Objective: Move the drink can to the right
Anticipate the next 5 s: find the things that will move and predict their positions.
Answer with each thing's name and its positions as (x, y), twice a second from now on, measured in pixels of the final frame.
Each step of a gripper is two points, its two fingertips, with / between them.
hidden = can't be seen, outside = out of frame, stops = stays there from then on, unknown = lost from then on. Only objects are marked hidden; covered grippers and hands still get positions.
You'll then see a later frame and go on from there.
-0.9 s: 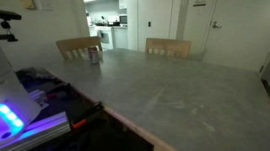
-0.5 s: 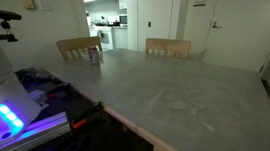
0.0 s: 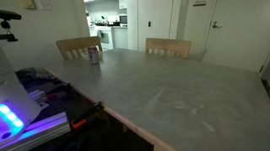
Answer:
white and red drink can: (94, 55) (94, 55) (94, 55) (94, 55) (94, 55) (94, 55) (94, 55) (94, 55) (94, 55) (95, 55) (103, 54)
gripper: outside outside/(85, 7) (94, 11)/(79, 17) (90, 23)/(76, 26) (90, 33)/(77, 36) (92, 41)/(79, 43) (96, 45)/(83, 48) (97, 47)/(85, 50) (97, 48)/(86, 52) (96, 49)/(88, 52) (104, 48)/(96, 51)

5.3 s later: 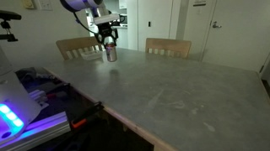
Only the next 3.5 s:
white and red drink can: (111, 52) (133, 53) (156, 58) (171, 70) (181, 84) (195, 94) (197, 95) (197, 96)
gripper: (114, 46)/(105, 49) (138, 44)/(127, 48) (165, 49)/(151, 53) (184, 58)/(166, 61) (193, 77)/(173, 77) (209, 87)/(187, 86) (216, 93)/(184, 91) (228, 59)/(192, 62)

